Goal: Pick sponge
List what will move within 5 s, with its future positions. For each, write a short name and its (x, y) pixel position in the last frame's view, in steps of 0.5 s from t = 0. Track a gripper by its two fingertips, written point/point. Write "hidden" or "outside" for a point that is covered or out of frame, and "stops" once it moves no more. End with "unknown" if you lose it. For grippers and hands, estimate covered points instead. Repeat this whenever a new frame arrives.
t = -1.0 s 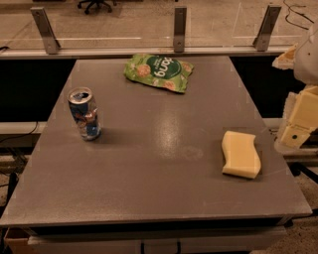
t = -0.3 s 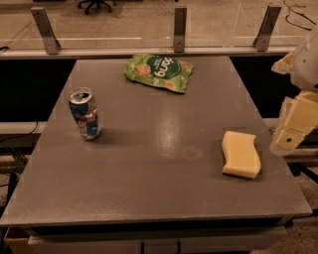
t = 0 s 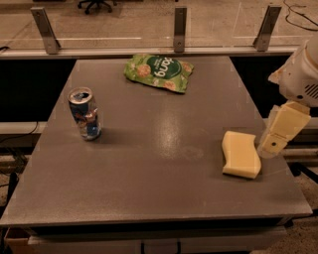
yellow sponge: (241, 154) (241, 154) (241, 154) (241, 154) (241, 154) (241, 155) (239, 156) (240, 153) (236, 148) (219, 124) (205, 95)
robot gripper with yellow fingers: (265, 154)/(270, 79) (246, 153)/(268, 99) (230, 152)/(263, 114) (216, 152)/(260, 124) (208, 156)/(260, 133) (215, 155)/(254, 141) (217, 156)/(249, 144) (218, 154)/(247, 141) (215, 148)/(242, 136) (202, 124)/(224, 114) (192, 94)/(210, 86)

